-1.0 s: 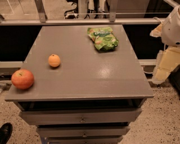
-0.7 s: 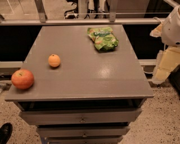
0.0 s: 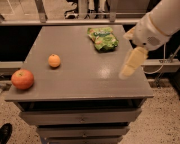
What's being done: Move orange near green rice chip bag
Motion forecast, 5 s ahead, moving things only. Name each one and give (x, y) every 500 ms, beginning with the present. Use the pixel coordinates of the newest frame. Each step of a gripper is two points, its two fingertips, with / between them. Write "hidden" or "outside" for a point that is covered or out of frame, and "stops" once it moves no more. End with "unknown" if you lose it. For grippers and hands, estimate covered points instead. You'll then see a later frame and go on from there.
orange: (54, 61) (54, 61) (54, 61) (54, 61) (54, 61) (54, 61) (54, 61) (54, 61) (54, 59) (62, 56) (77, 49)
robot gripper: (122, 77)/(124, 37) (92, 77)/(97, 39) (78, 77)/(84, 39) (76, 77)/(82, 39) (68, 76)/(76, 42) (60, 70)/(73, 41) (55, 67)/(68, 42) (50, 67)/(63, 45) (49, 64)/(57, 51) (56, 59)/(63, 49) (71, 53)/(77, 43)

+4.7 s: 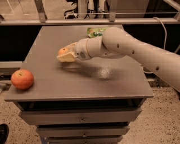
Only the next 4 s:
orange: (64, 54) (84, 47) (103, 44) (108, 45) (109, 46) (110, 48) (109, 50) stops
robot gripper: (58, 58)/(64, 48) (78, 50)/(84, 41) (97, 47)/(104, 37) (102, 48)/(109, 38) (103, 49)/(111, 40) (103, 51)/(111, 42) (102, 57)/(116, 42) (102, 61)/(121, 40) (106, 61)/(125, 37)

